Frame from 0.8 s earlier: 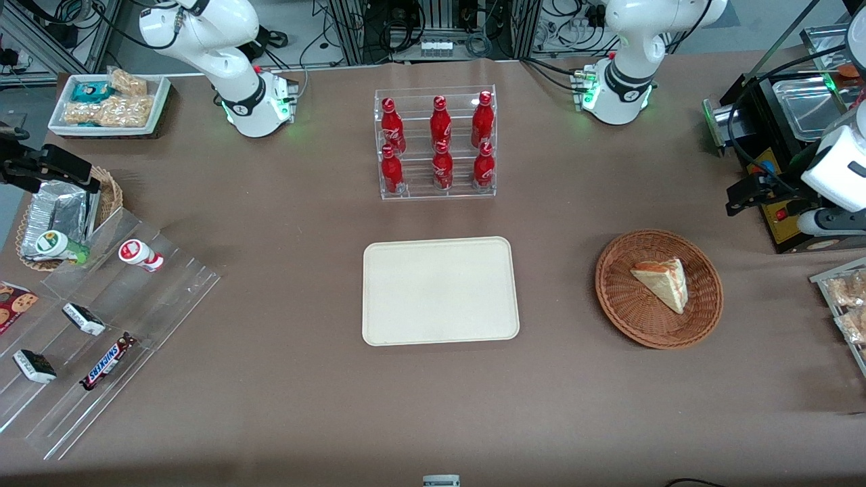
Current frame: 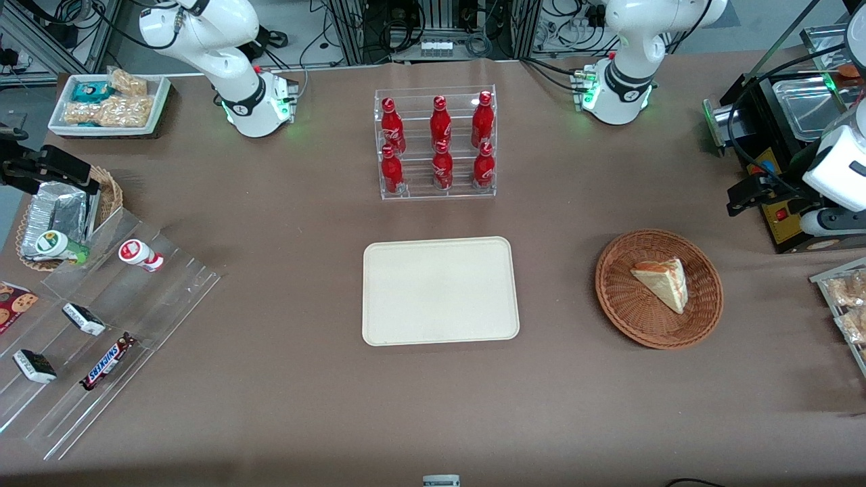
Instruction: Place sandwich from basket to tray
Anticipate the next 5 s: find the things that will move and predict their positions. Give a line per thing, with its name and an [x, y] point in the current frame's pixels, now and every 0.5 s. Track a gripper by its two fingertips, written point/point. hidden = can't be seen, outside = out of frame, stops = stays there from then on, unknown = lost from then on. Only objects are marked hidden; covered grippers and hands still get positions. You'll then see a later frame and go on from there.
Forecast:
triangular sandwich: [663, 283] [663, 283] [663, 283] [663, 283] [663, 283] [663, 283] [663, 283] [663, 283] [663, 283] [663, 286] [639, 298]
gripper: [732, 211]/[788, 208] [731, 211]/[786, 209] [727, 211]/[782, 209] [717, 212]/[771, 208] [716, 212]/[771, 208] [685, 222]/[733, 218] [658, 249]/[697, 237] [680, 272]/[707, 245] [668, 287]/[684, 258] [666, 283]/[672, 269] [642, 292]/[647, 285]

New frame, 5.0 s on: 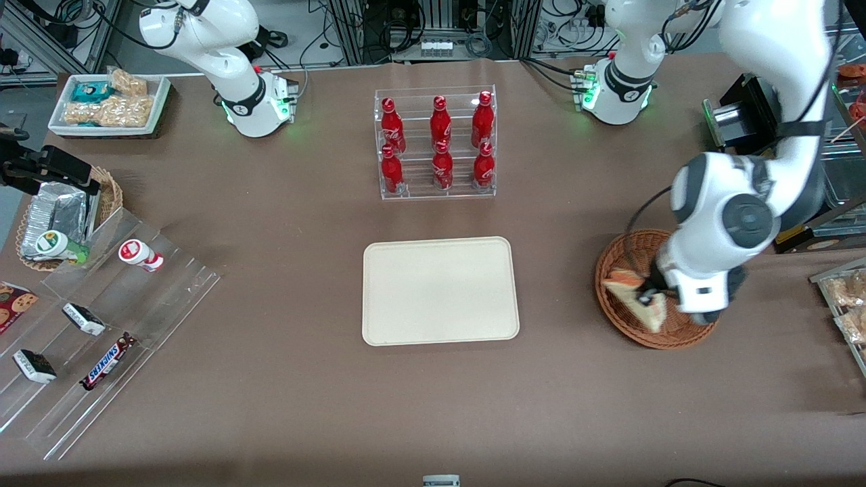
triangular sandwich: [639, 298] [521, 298] [495, 296] [469, 295] [442, 294] stops
gripper: [642, 292]/[647, 285] [518, 283]/[523, 281] [451, 272]/[457, 271] [444, 278]/[449, 277] [429, 284]/[456, 277] [472, 288]/[511, 270] [559, 269]/[604, 254] [656, 225]/[709, 216] [712, 226]/[764, 220] [702, 222]/[753, 217] [730, 203]/[788, 210]

